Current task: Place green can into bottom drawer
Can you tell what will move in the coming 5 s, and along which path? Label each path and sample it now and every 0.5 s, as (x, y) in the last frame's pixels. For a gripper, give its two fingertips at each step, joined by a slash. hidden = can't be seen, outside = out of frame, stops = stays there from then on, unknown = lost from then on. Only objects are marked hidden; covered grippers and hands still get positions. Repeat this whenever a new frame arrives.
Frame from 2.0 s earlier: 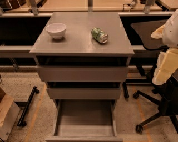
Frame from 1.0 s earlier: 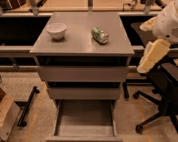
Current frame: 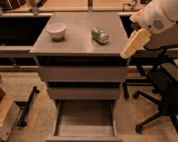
green can: (100, 35) (100, 35) (100, 35) (100, 35) (100, 35) (100, 35) (100, 35) (99, 35) (96, 35) stops
robot gripper with yellow fingers: (123, 56)/(131, 19) (110, 46)/(123, 15) (104, 41)/(118, 15) (101, 39)/(116, 17) (99, 41)/(114, 19) (96, 42)/(110, 21) (91, 43)/(105, 25) (88, 42)/(101, 28) (90, 40)/(98, 33) (92, 39)/(98, 33) (94, 40)/(99, 34)

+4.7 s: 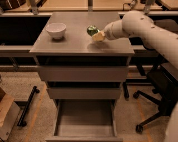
green can: (95, 33) (96, 35) (98, 45) (96, 47) (94, 60) (91, 76) (89, 88) (86, 94) (83, 106) (81, 109) (79, 112)
robot gripper with yellow fingers: (93, 38)/(98, 33) (95, 41)/(99, 34) (97, 51)/(101, 43) (95, 53)/(100, 45) (93, 66)/(97, 58) (90, 82)/(94, 74) (89, 93)/(93, 85) (86, 100)/(90, 92) (82, 111)/(86, 104) (80, 114)/(84, 107) (79, 117)/(82, 110)

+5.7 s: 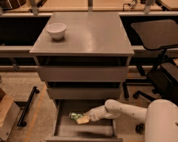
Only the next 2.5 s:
green can: (78, 117) (78, 120) (78, 123) (78, 126) (79, 127) (80, 129)
robot gripper with yellow fingers: (77, 122)/(81, 115) (77, 125)/(81, 118) (78, 128)/(81, 122) (78, 130)/(81, 124) (78, 130)/(82, 125) (78, 131)/(83, 123)

